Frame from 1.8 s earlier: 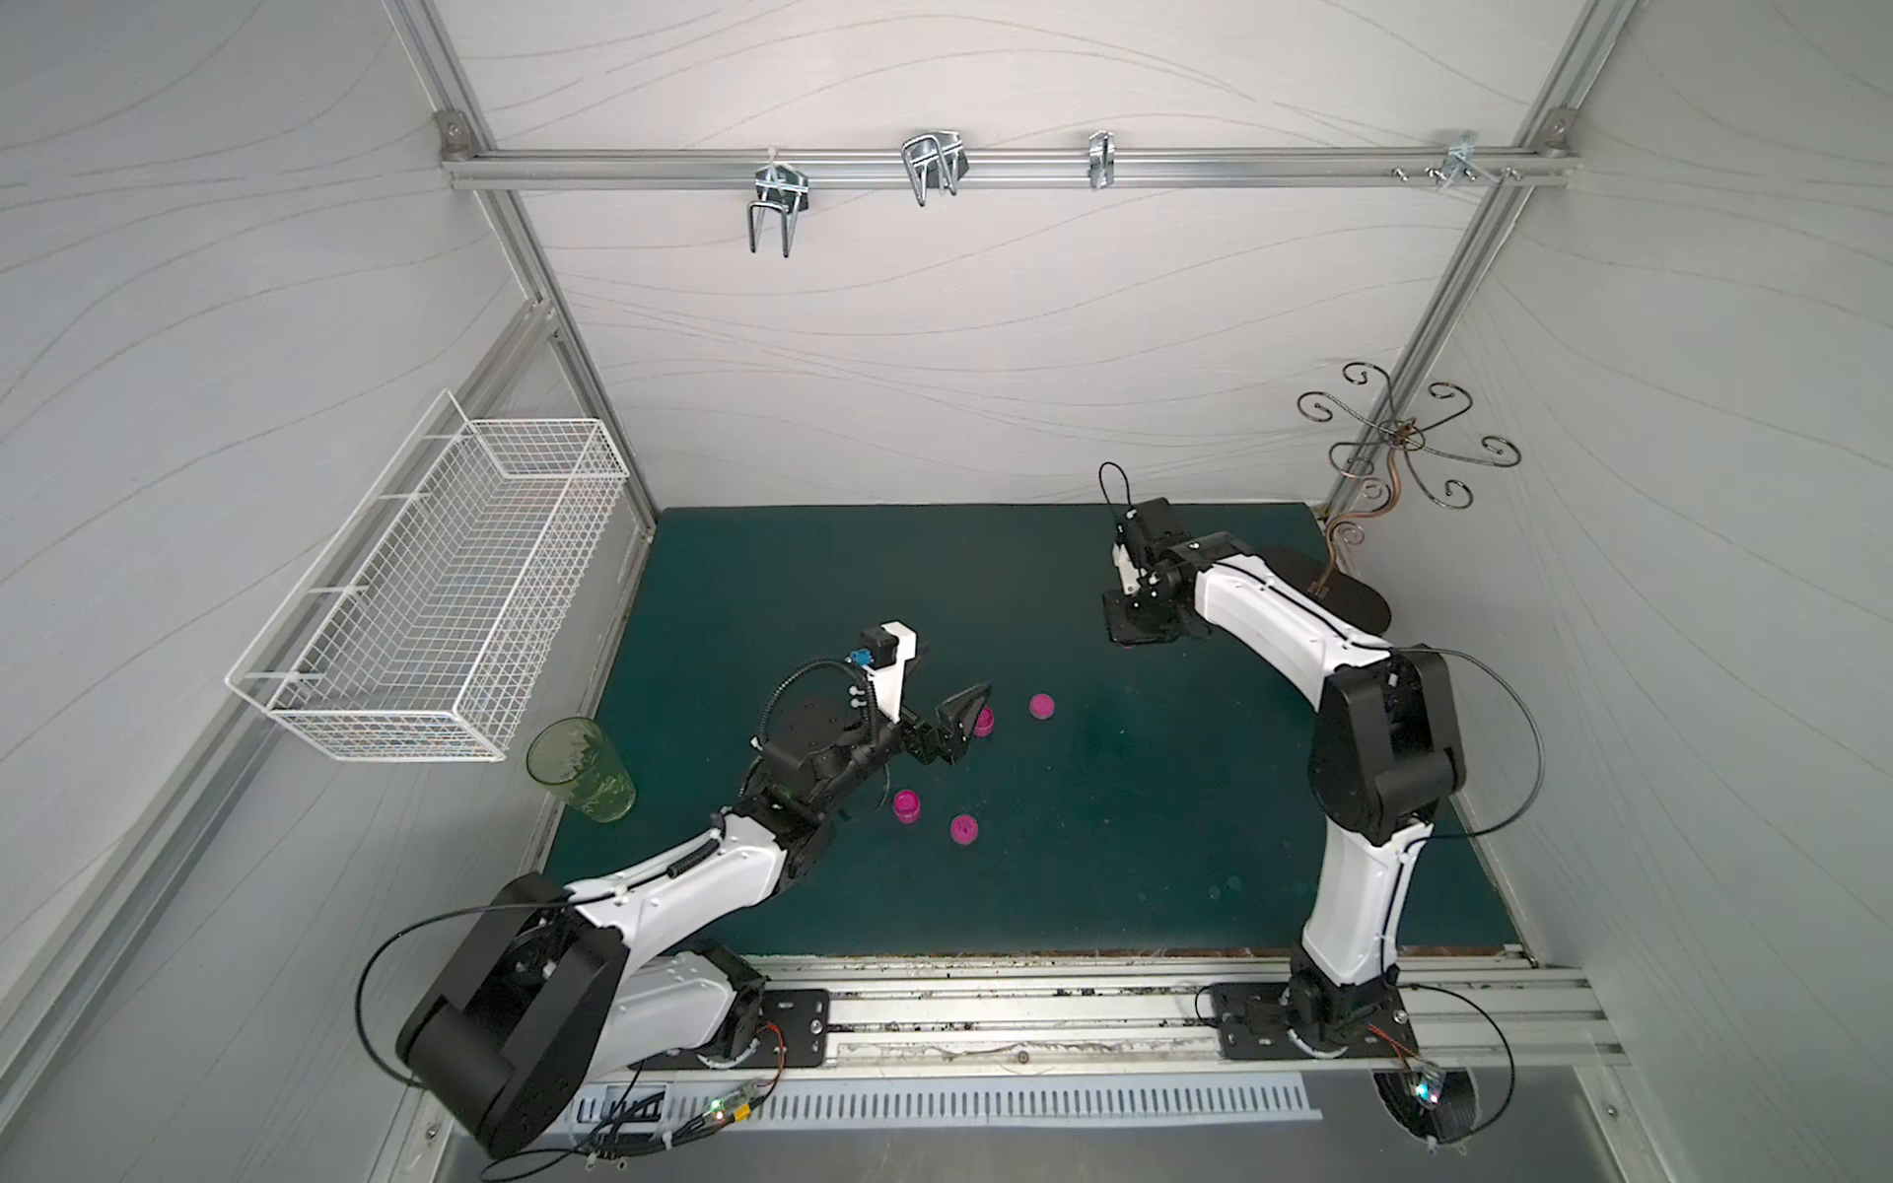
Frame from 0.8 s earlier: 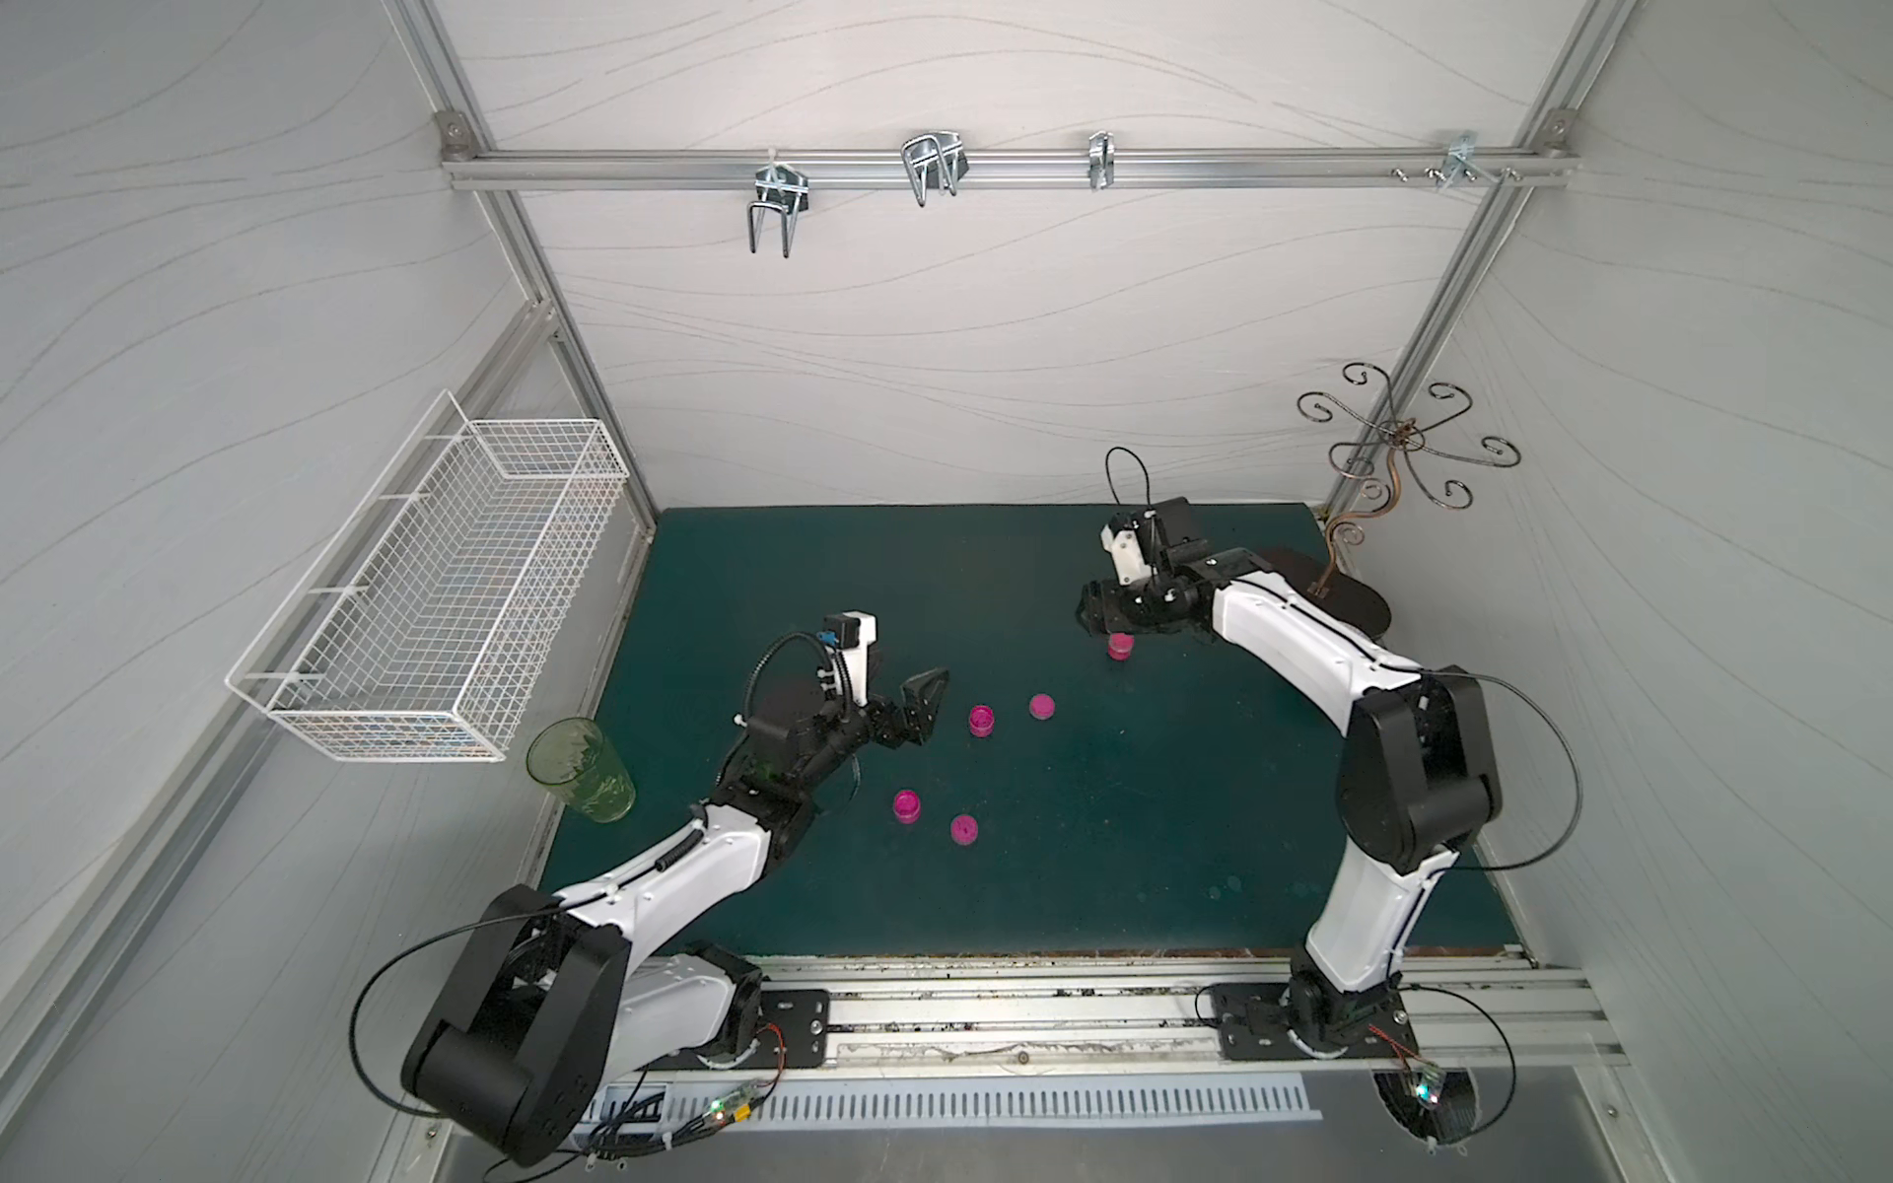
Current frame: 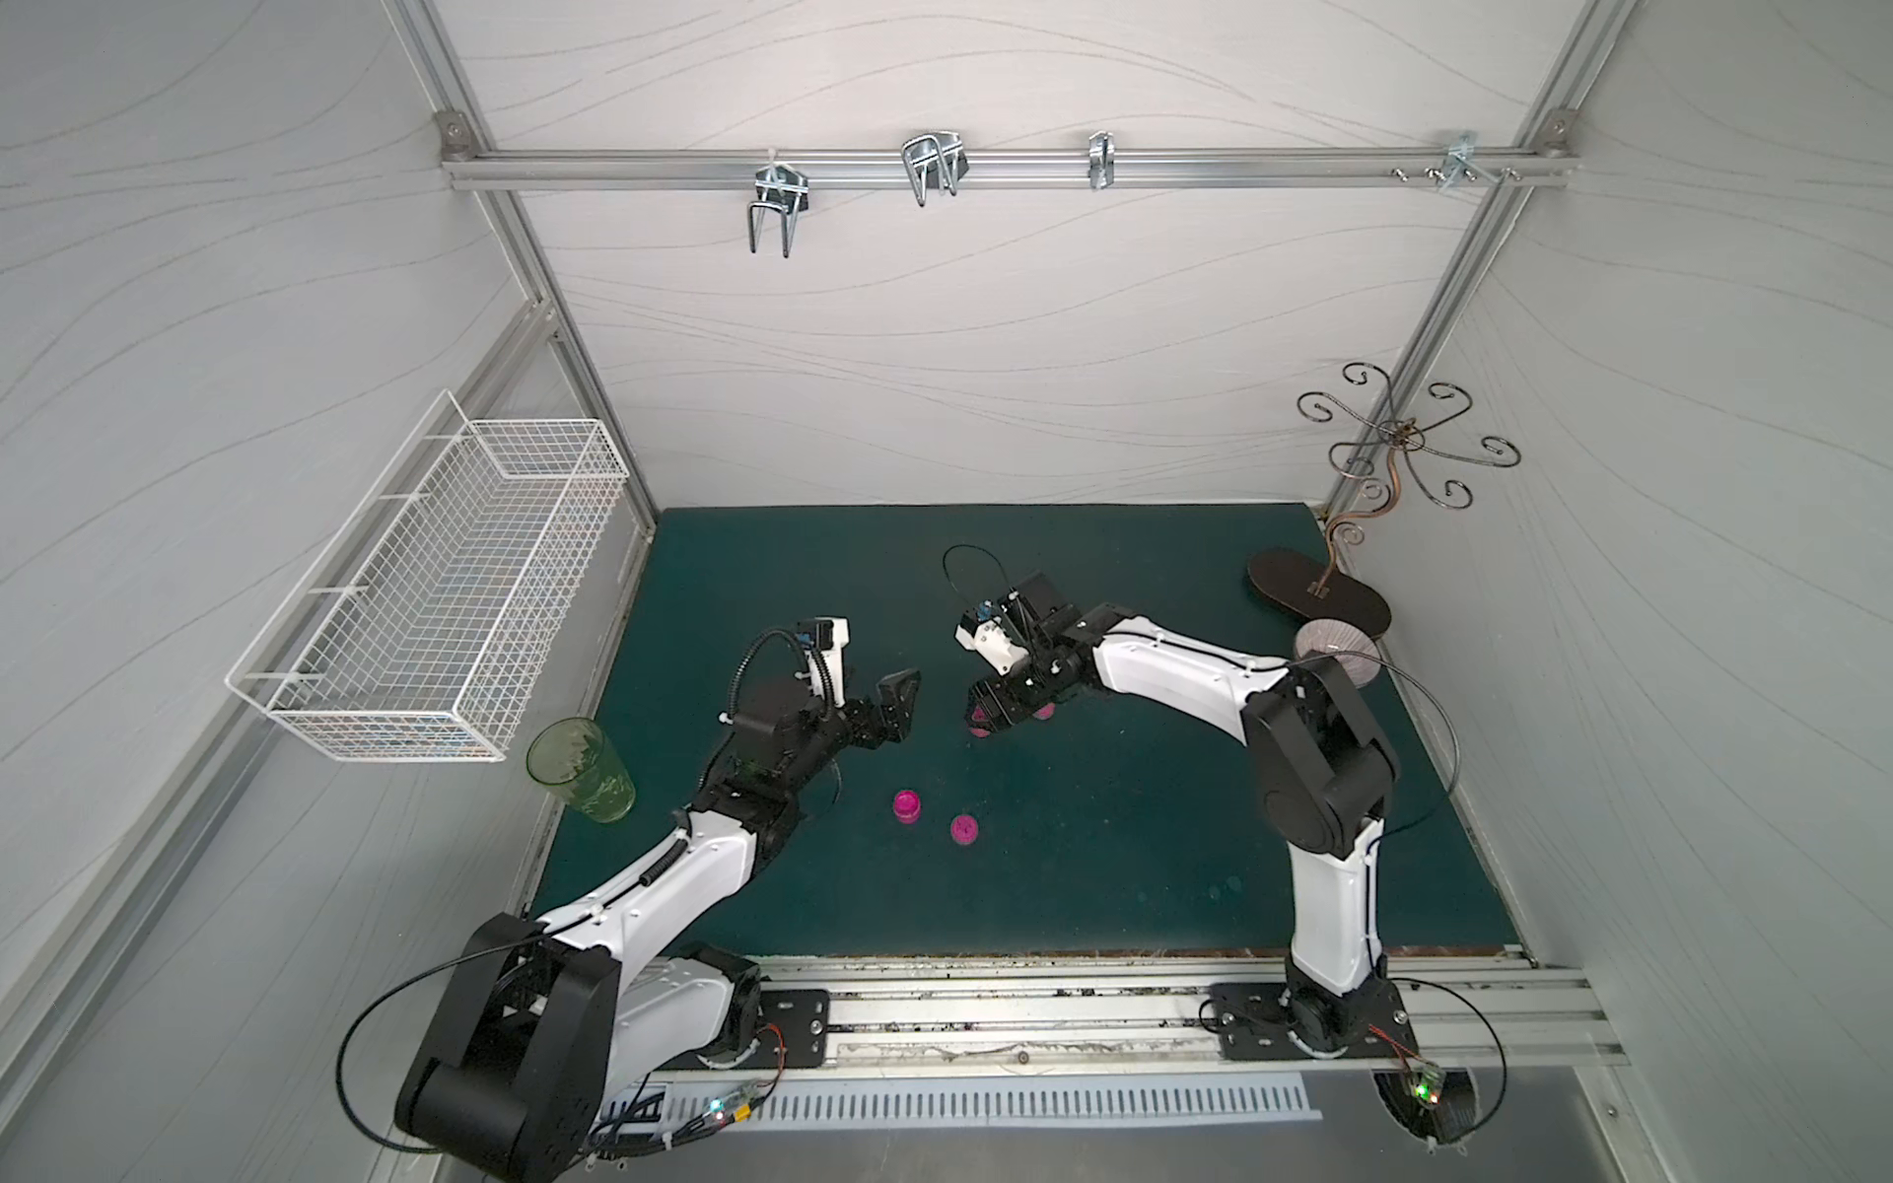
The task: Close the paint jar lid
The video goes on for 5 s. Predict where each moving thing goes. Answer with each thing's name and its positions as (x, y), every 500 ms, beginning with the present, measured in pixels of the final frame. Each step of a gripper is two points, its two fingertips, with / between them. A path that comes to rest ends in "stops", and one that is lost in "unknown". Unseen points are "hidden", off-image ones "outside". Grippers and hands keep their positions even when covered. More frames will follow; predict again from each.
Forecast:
magenta paint jar: (982, 722) (982, 722) (982, 722) (1000, 709) (1022, 693) (1019, 699) (985, 736) stops
left gripper: (905, 671)/(920, 674) (905, 671)/(920, 674) (905, 671)/(920, 674) (914, 681)/(938, 699) (925, 694)/(960, 730) (944, 706)/(980, 754) (964, 716)/(994, 763) stops
right gripper: (967, 707)/(991, 733) (967, 713)/(988, 728) (970, 715)/(988, 728) (990, 701)/(1007, 713) (1014, 682)/(1030, 694) (1012, 686)/(1028, 699) (976, 722)/(994, 736) (970, 728)/(988, 739) (970, 726)/(991, 739) (970, 725)/(993, 739) (1027, 693)/(1049, 712)

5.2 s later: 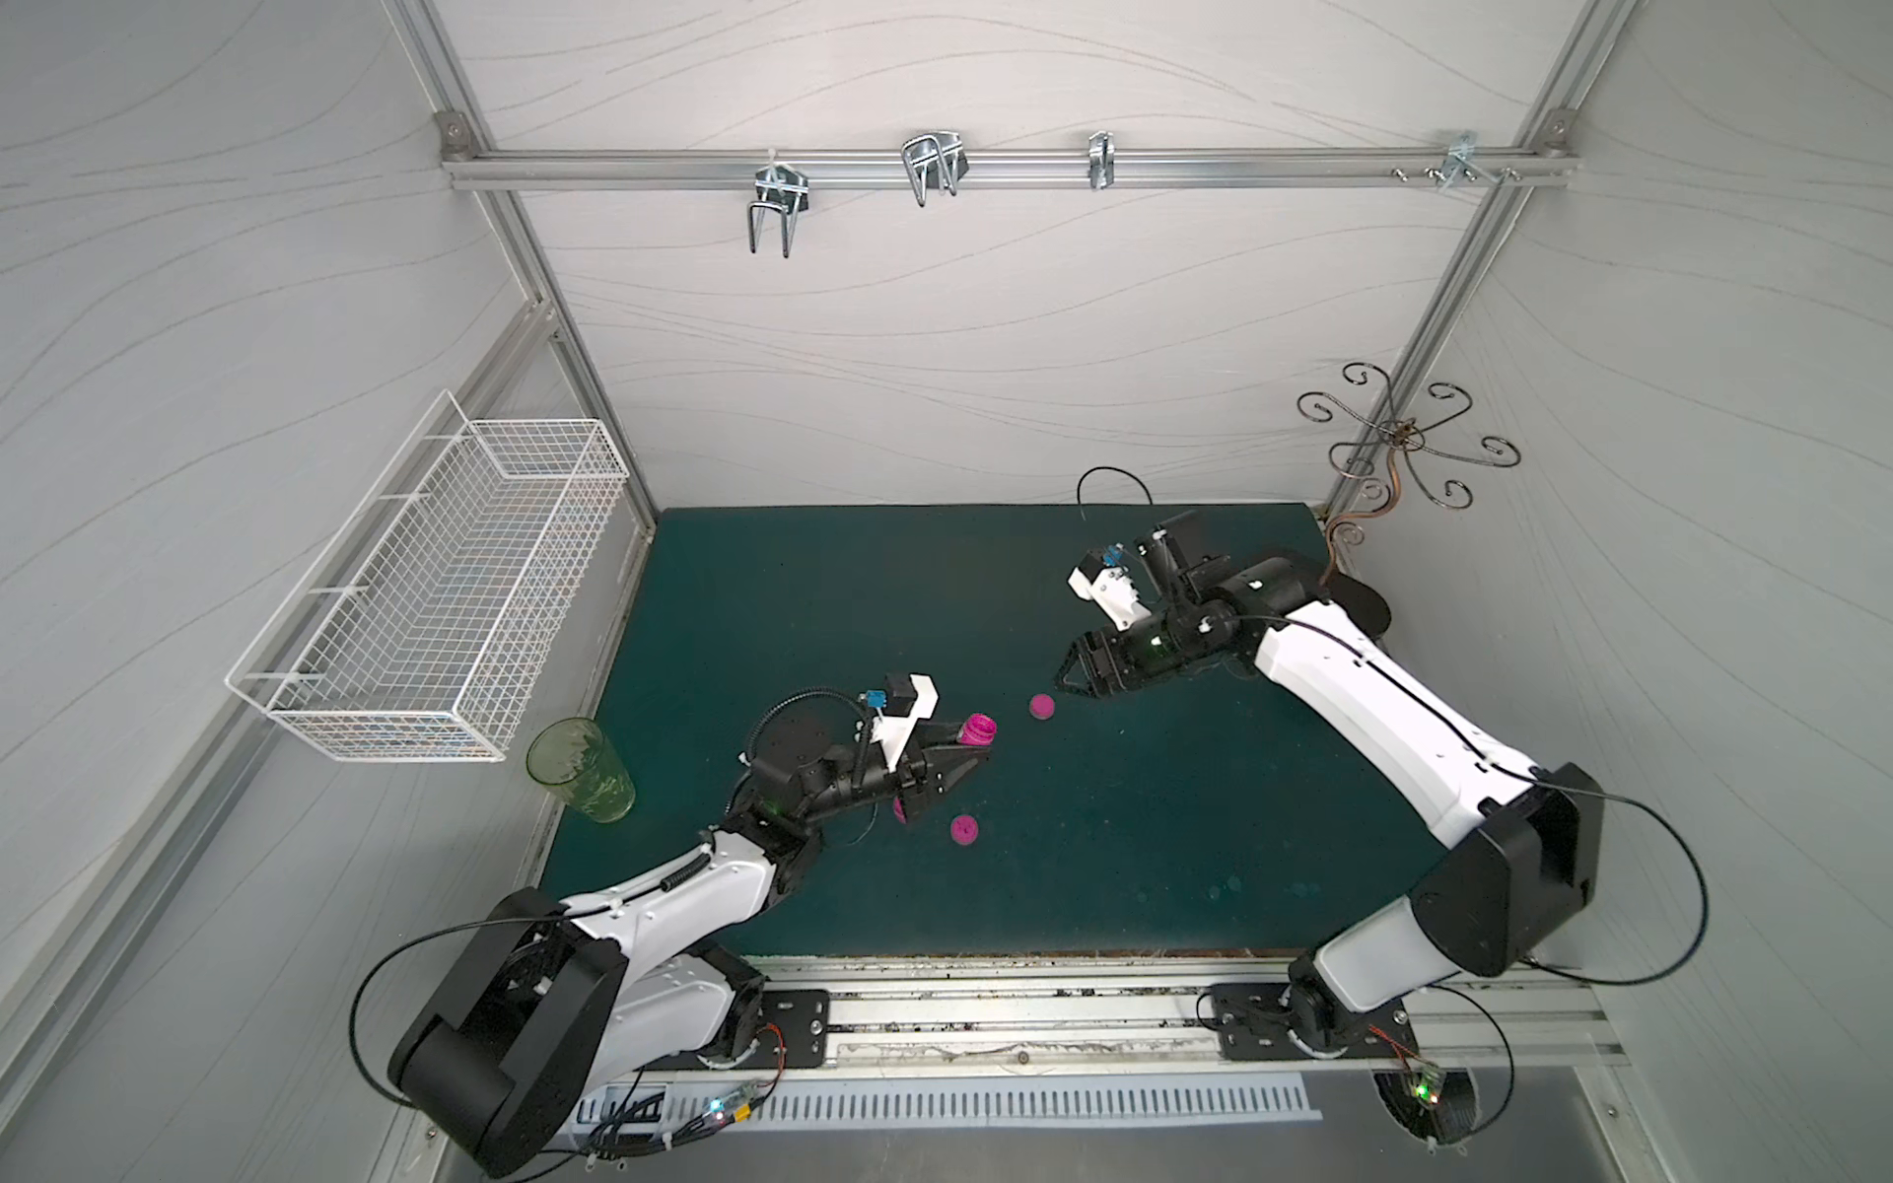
magenta jar lid: (1041, 707) hidden (1041, 707) (1041, 707) (1041, 707) (1077, 662) (1021, 689) (999, 710) (992, 724) (994, 734) (996, 743)
right gripper: (1056, 677)/(1077, 698) (1032, 704)/(1050, 725) (1026, 698)/(1050, 713) (1032, 704)/(1050, 713) (1032, 704)/(1050, 713) (1065, 657)/(1083, 668) (1009, 677)/(1026, 692) (990, 698)/(1007, 711) (983, 713)/(1001, 724) (985, 724)/(1003, 734) (988, 734)/(1005, 743)

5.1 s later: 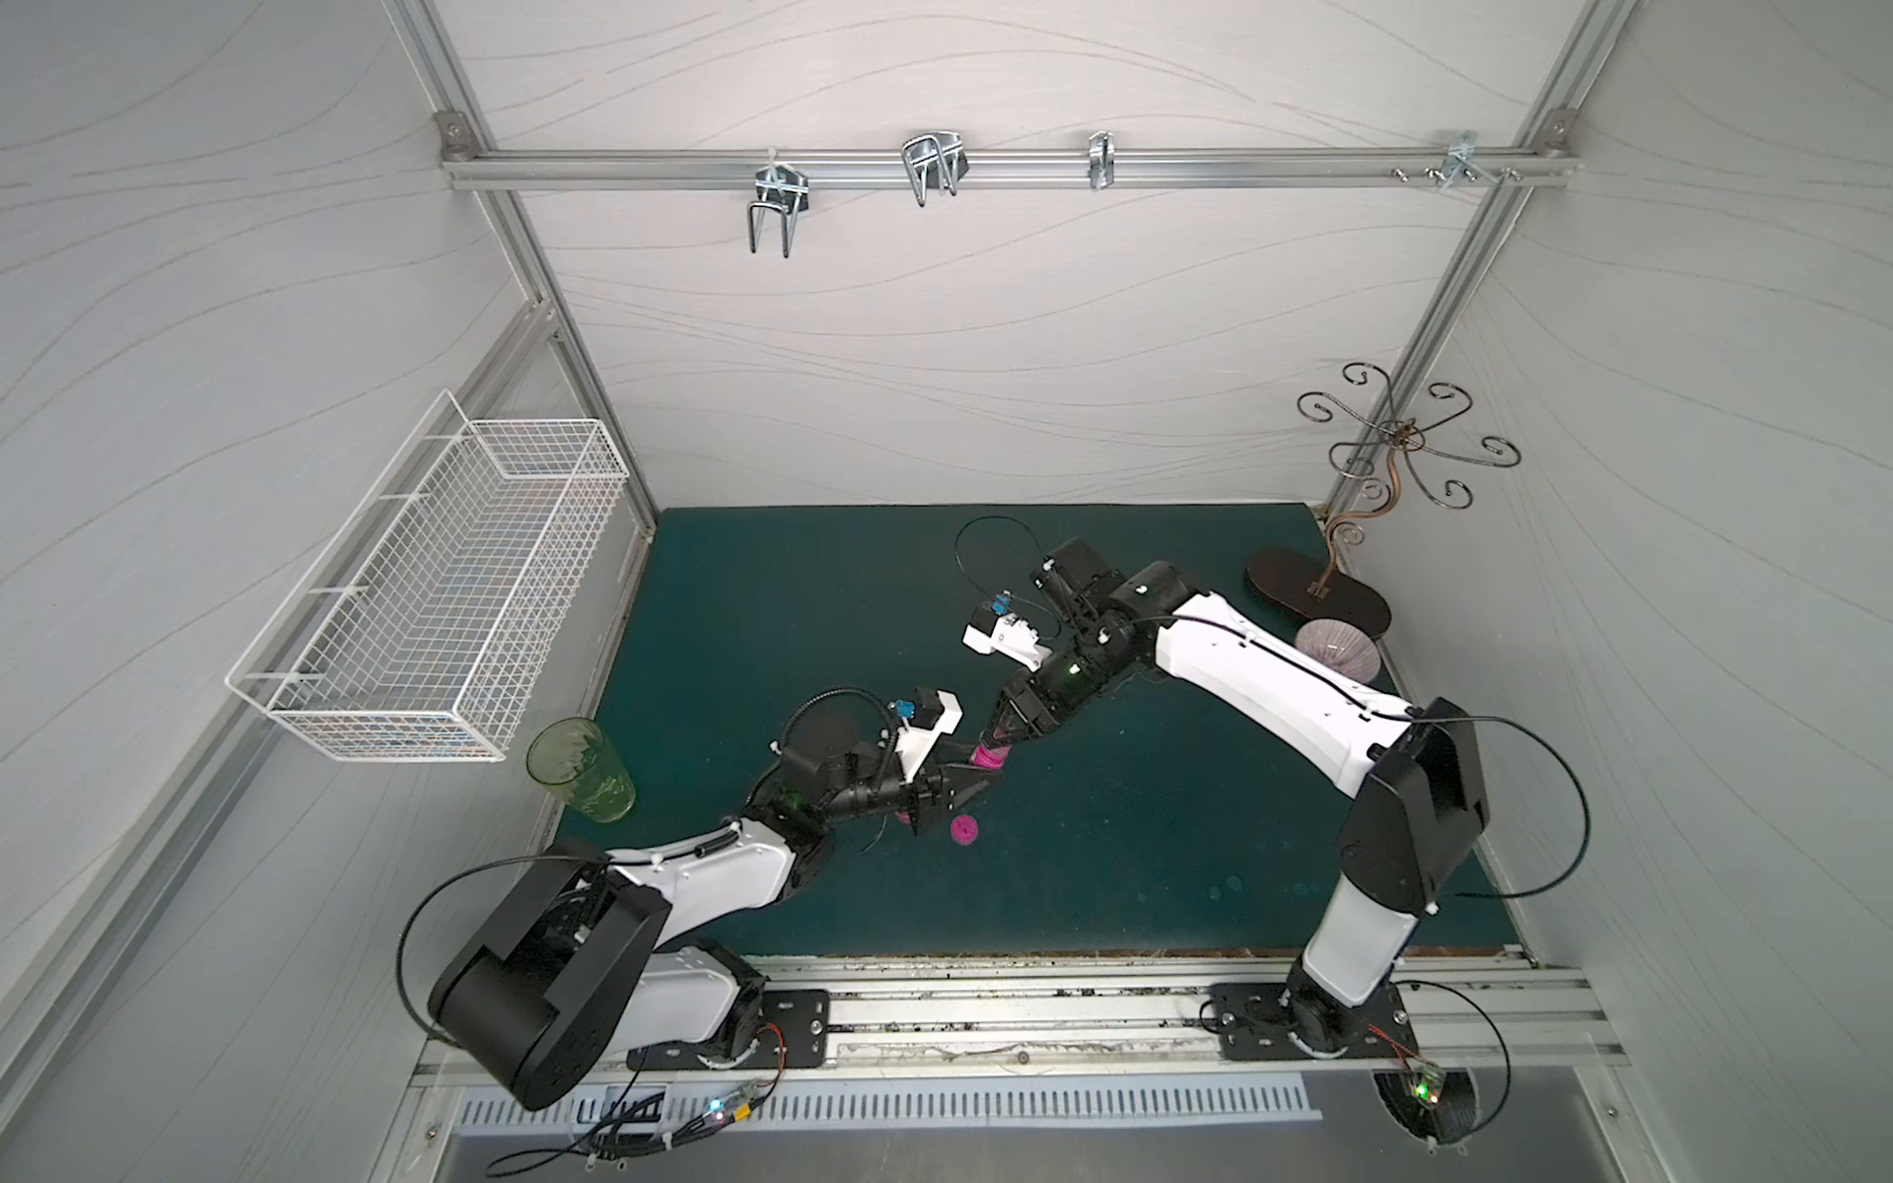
magenta paint jar: (988, 757) (994, 736) (1000, 710) (998, 690) (1006, 692) (1013, 702) (1015, 710) (1016, 726) (1011, 736) (1006, 749) (1003, 763)
magenta jar lid: (997, 745) (1001, 726) (1006, 701) (1003, 685) (1010, 687) (1019, 696) (1021, 704) (1020, 720) (1016, 730) (1010, 743) (1006, 757)
left gripper: (988, 748)/(997, 772) (992, 727)/(1005, 751) (997, 701)/(1012, 725) (993, 683)/(1011, 705) (1000, 684)/(1016, 707) (1007, 693)/(1022, 717) (1009, 701)/(1024, 725) (1011, 717)/(1026, 741) (1008, 727)/(1022, 751) (1004, 740)/(1013, 766) (1000, 754)/(1009, 778)
right gripper: (988, 736)/(1006, 745) (992, 715)/(1010, 726) (997, 689)/(1014, 701) (1015, 683)/(1035, 694) (1015, 684)/(1035, 693) (1010, 686)/(1029, 695) (1012, 693)/(1029, 702) (1010, 712)/(1029, 721) (1005, 721)/(1026, 733) (1001, 734)/(1021, 748) (1000, 748)/(1018, 765)

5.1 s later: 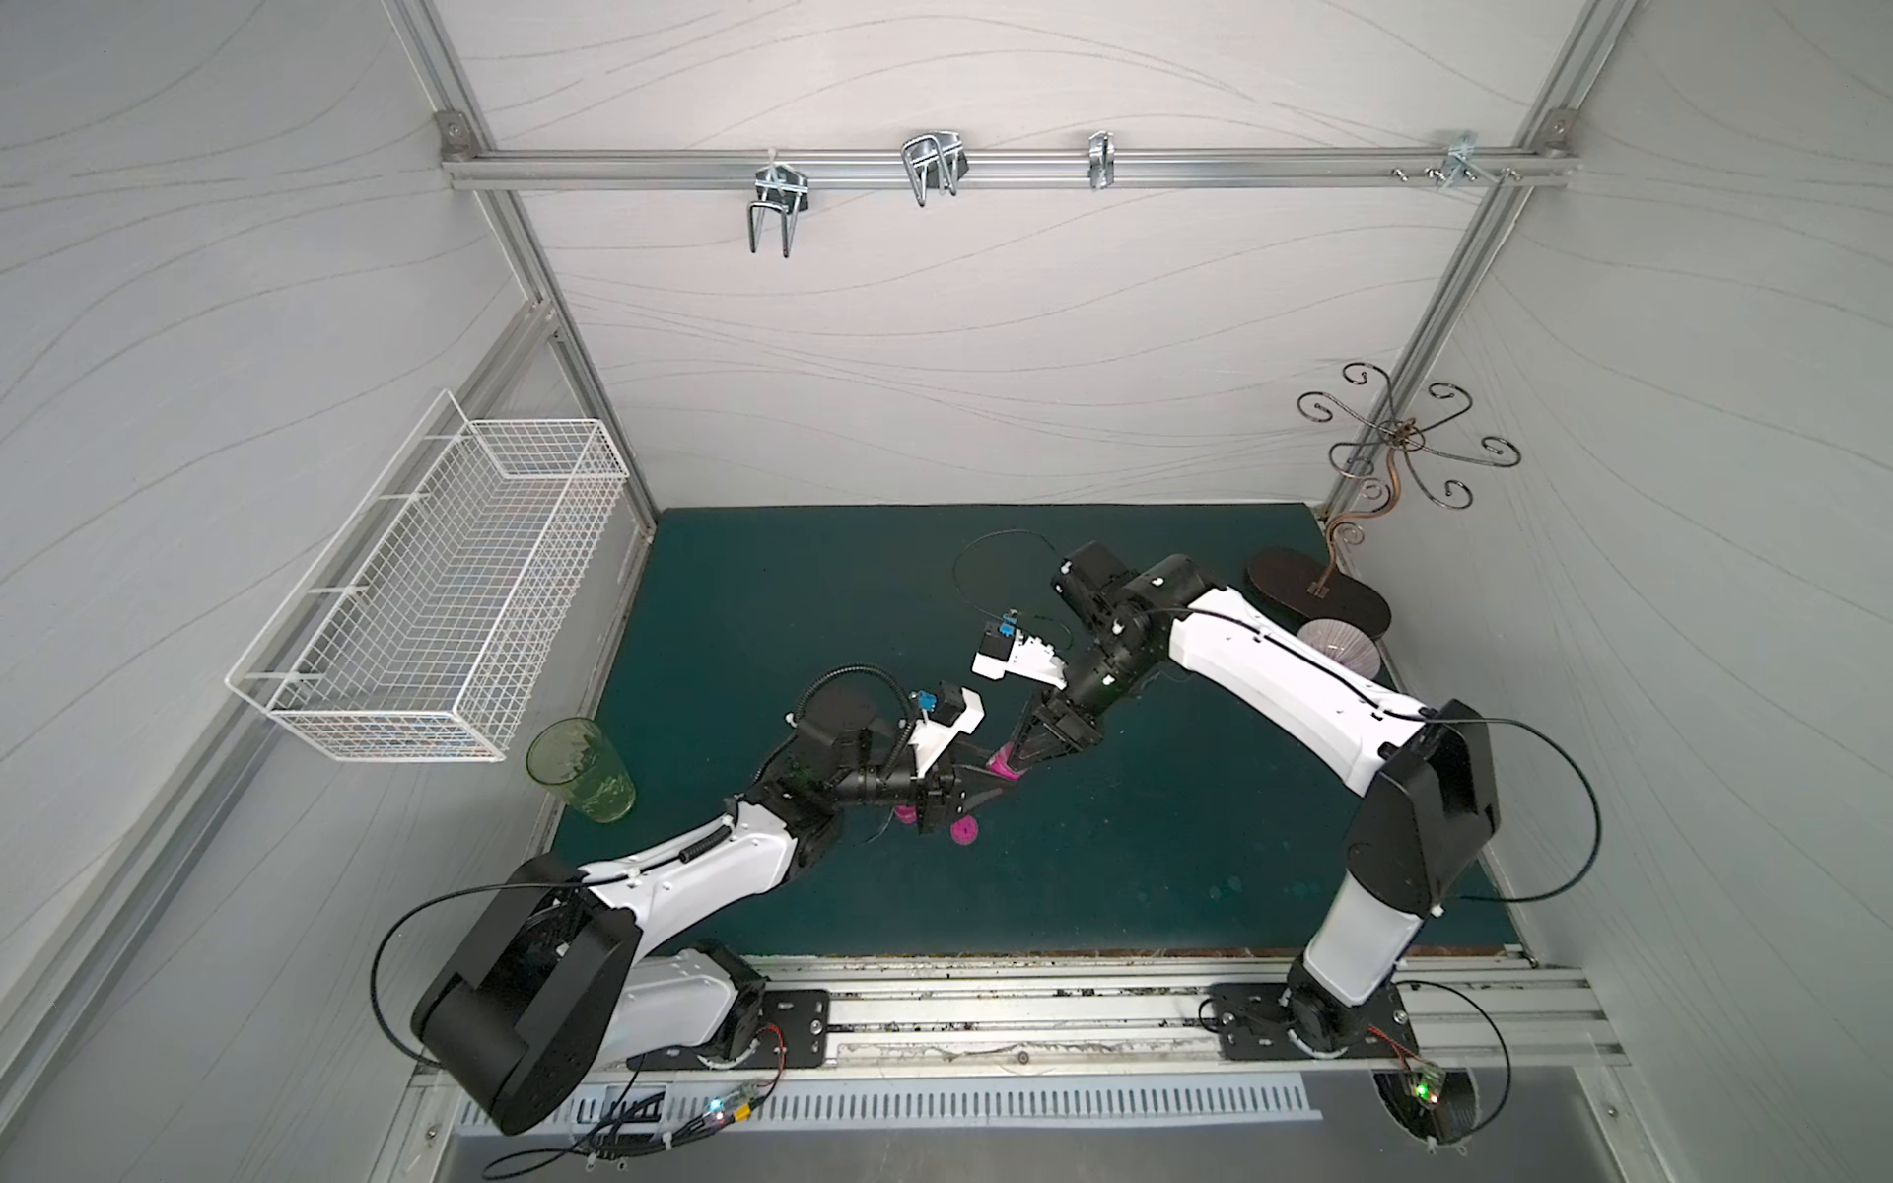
magenta paint jar: (1003, 766) (1006, 778) (1003, 784) (991, 751) (982, 733) (973, 719) (983, 705) stops
magenta jar lid: (1006, 760) (1009, 775) (1006, 781) (994, 745) (986, 727) (979, 713) (987, 699) stops
left gripper: (1000, 757)/(1009, 781) (1003, 766)/(1012, 793) (1003, 775)/(1009, 801) (985, 742)/(1000, 766) (975, 725)/(991, 746) (964, 713)/(982, 731) (972, 699)/(992, 717) stops
right gripper: (1000, 751)/(1017, 769) (1003, 763)/(1017, 784) (1000, 769)/(1017, 793) (985, 736)/(1006, 754) (979, 717)/(998, 730) (973, 701)/(991, 713) (977, 687)/(999, 707) (986, 677)/(1010, 706) (1010, 683)/(1034, 703) (1023, 664)/(1038, 697) (1004, 660)/(1017, 704)

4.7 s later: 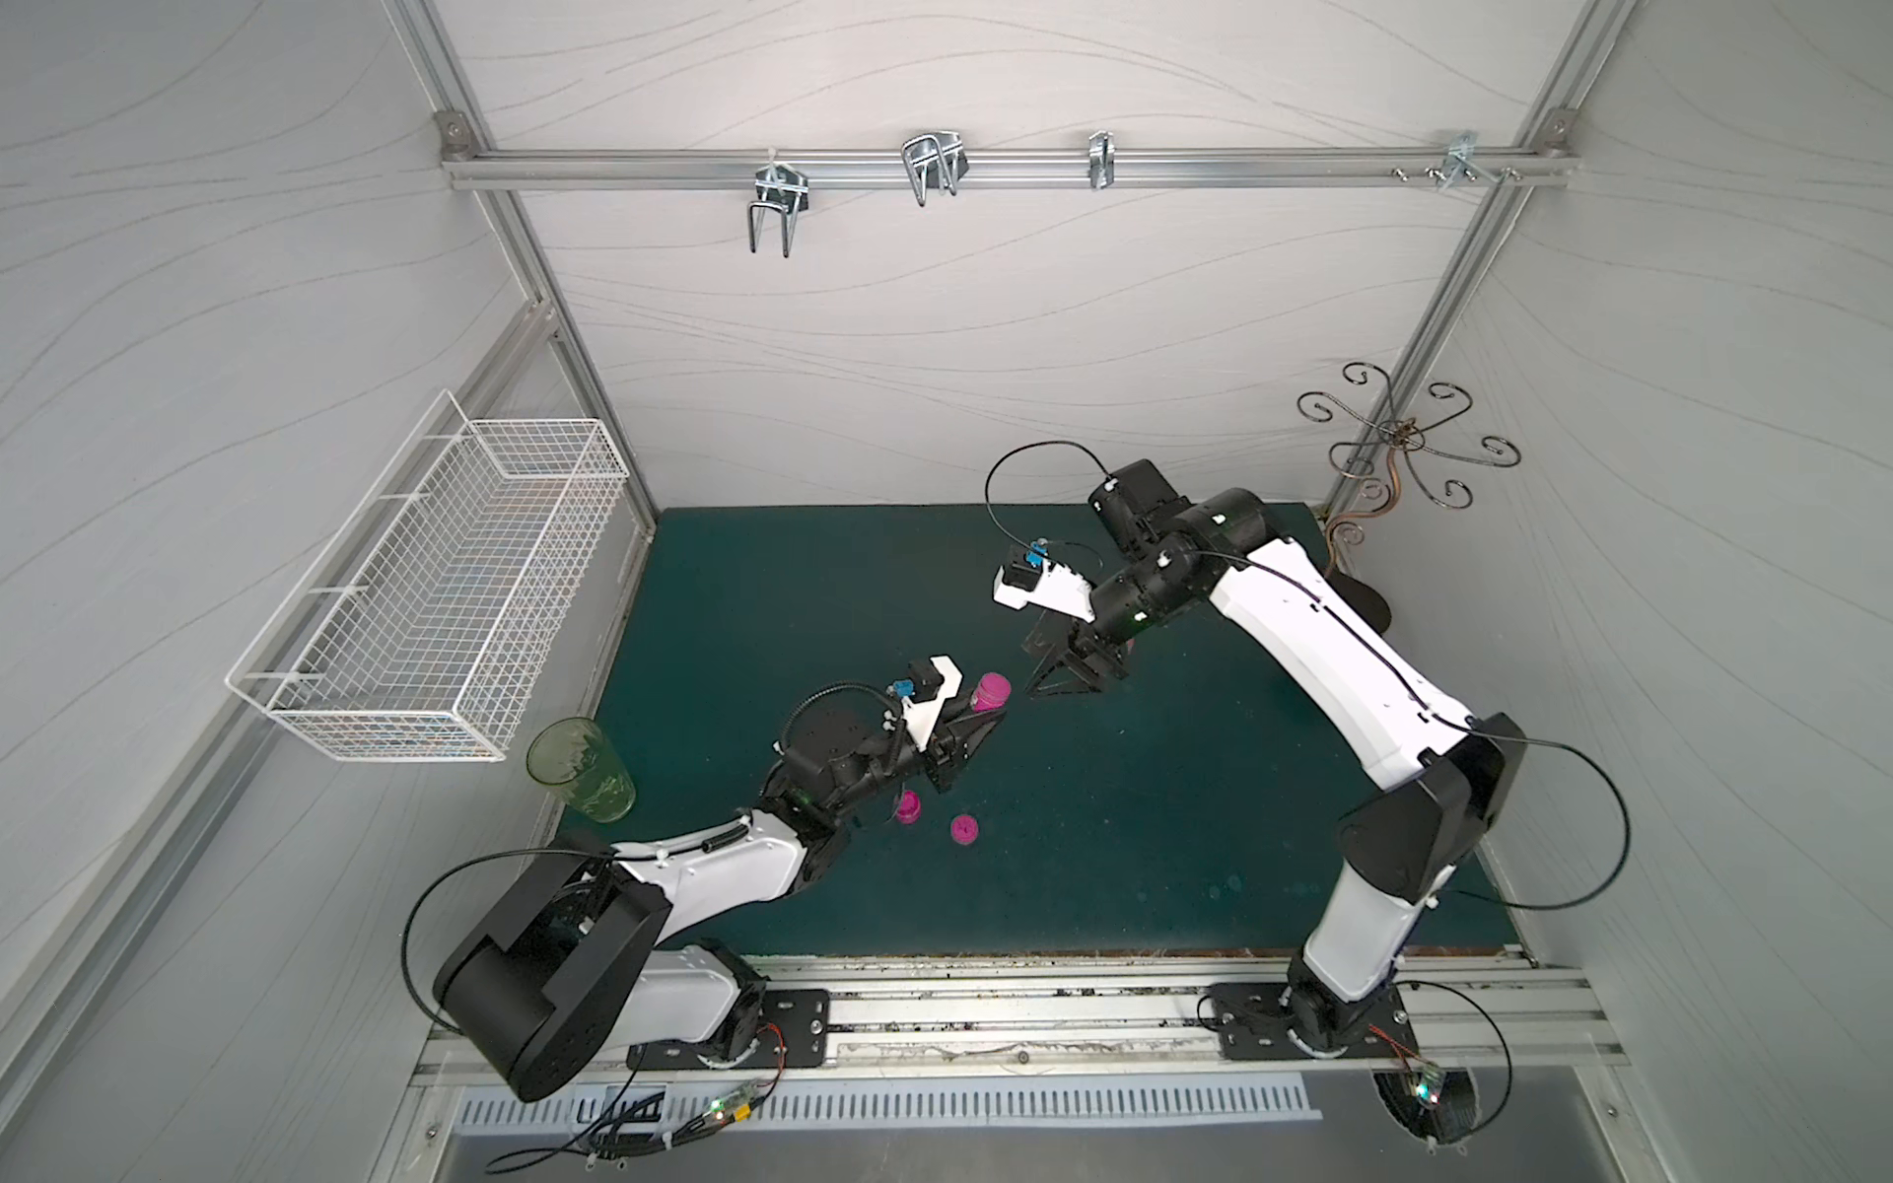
magenta paint jar: (988, 695) (988, 697) (987, 693) (986, 685) (985, 677) (985, 670) (980, 661) stops
magenta jar lid: (994, 689) (992, 691) (990, 687) (989, 679) (988, 671) (988, 664) (983, 655) stops
left gripper: (982, 689)/(1003, 710) (982, 691)/(1003, 710) (980, 688)/(1001, 705) (977, 681)/(997, 697) (973, 674)/(994, 689) (973, 667)/(996, 681) (971, 661)/(994, 675) stops
right gripper: (1023, 648)/(1032, 695) (992, 669)/(1007, 710) (978, 673)/(997, 708) (977, 666)/(997, 694) (976, 660)/(997, 680) (974, 651)/(994, 663) (1020, 625)/(1036, 643) (1016, 638)/(1020, 675) (995, 634)/(1001, 677) (989, 631)/(994, 670) (983, 630)/(991, 659)

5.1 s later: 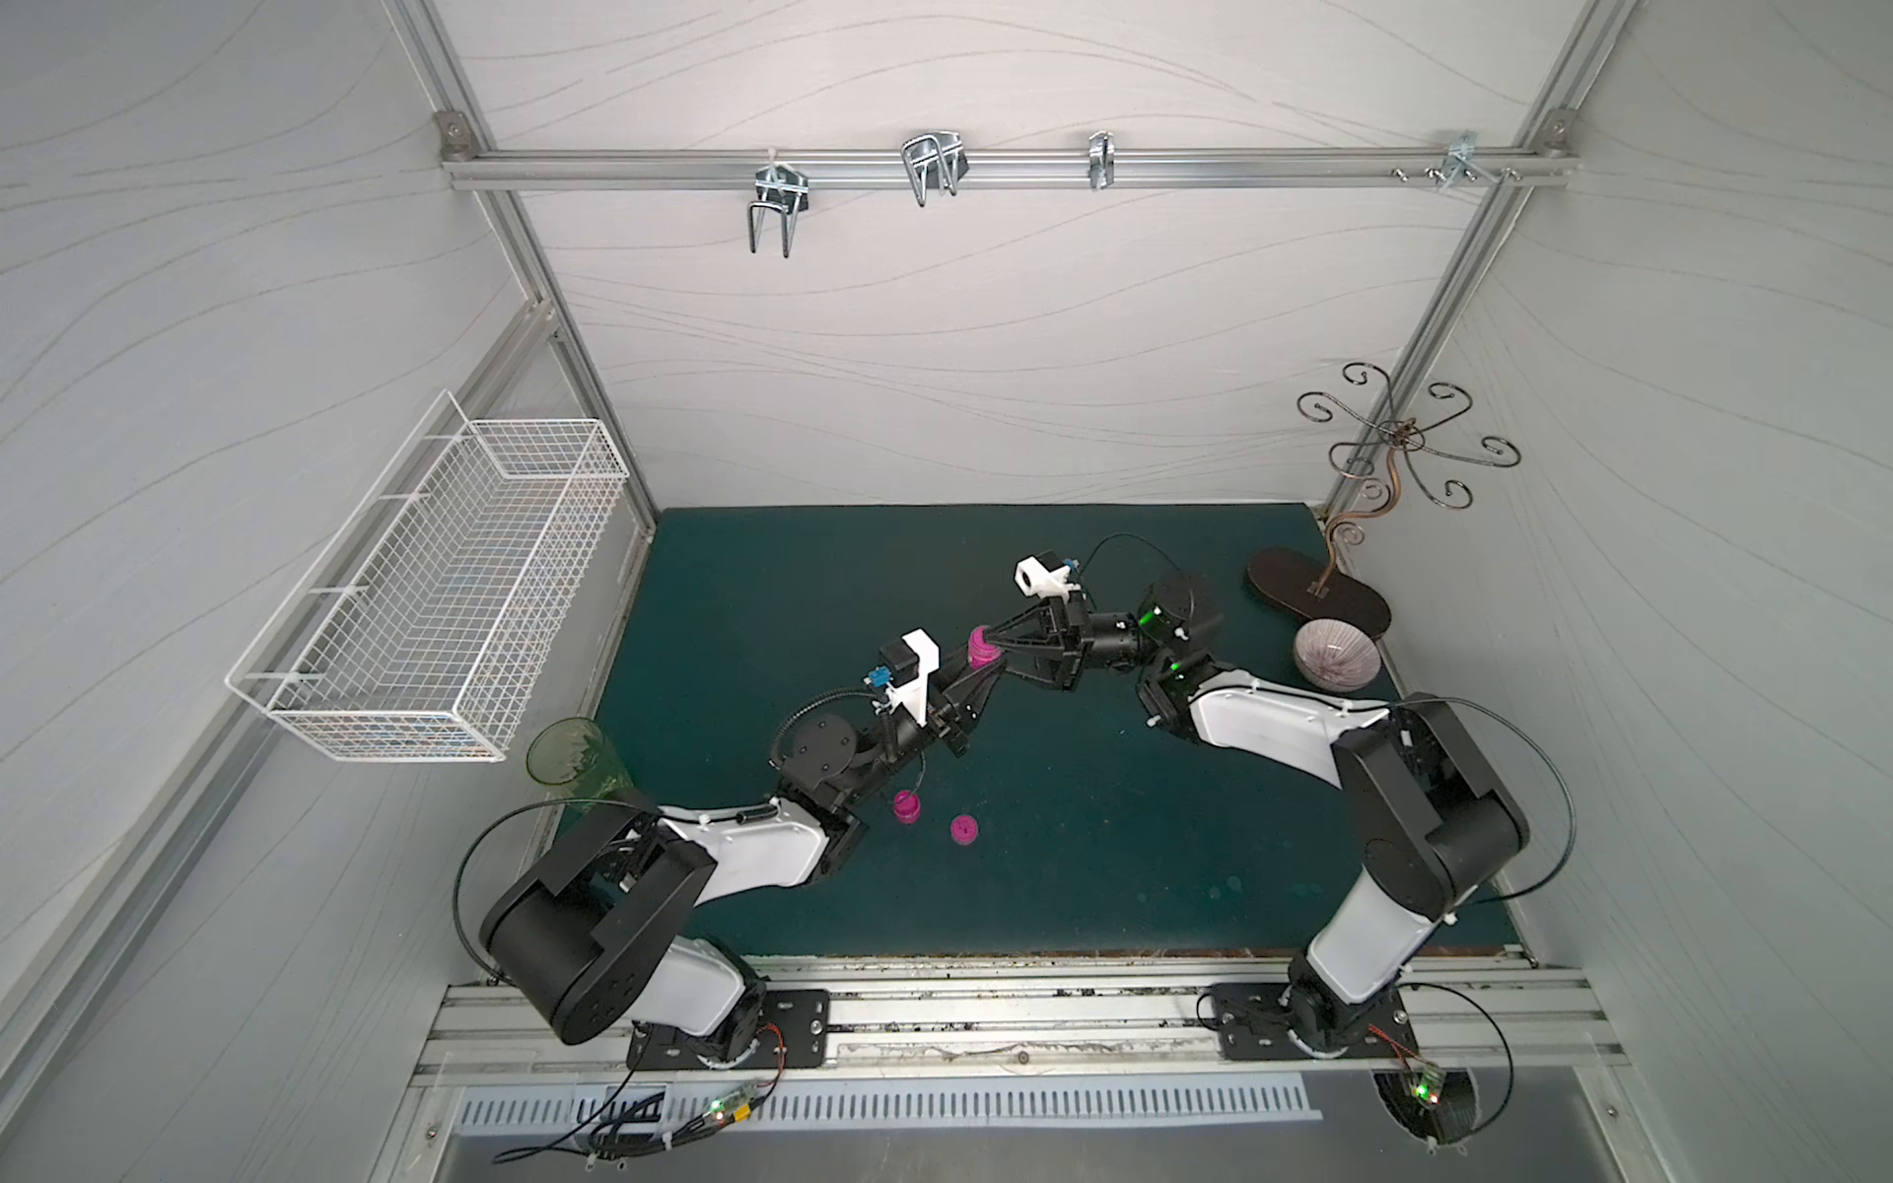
magenta paint jar: (982, 648) (987, 654) (991, 662) (1014, 665) (1012, 692) (1012, 696) (1015, 702) hidden hidden hidden (1021, 719)
magenta jar lid: (985, 642) (990, 648) (994, 657) (1017, 660) (1014, 686) (1014, 690) (1018, 696) hidden hidden hidden (1023, 713)
left gripper: (973, 648)/(997, 662) (978, 653)/(1002, 669) (982, 660)/(1009, 677) (1006, 662)/(1026, 683) (1006, 686)/(1023, 707) (1006, 690)/(1023, 713) (1009, 696)/(1025, 719) (1009, 687)/(1026, 708) (1006, 669)/(1024, 685) (1004, 659)/(1024, 672) (1011, 697)/(1028, 718)
right gripper: (982, 630)/(991, 657) (984, 637)/(995, 659) (982, 648)/(997, 665) (1014, 630)/(1026, 677) (1044, 648)/(1065, 660) (1019, 673)/(1035, 693) (1010, 687)/(1025, 707) (1007, 679)/(1024, 695) (998, 662)/(1021, 676) (995, 651)/(1021, 663) (1026, 676)/(1050, 686)

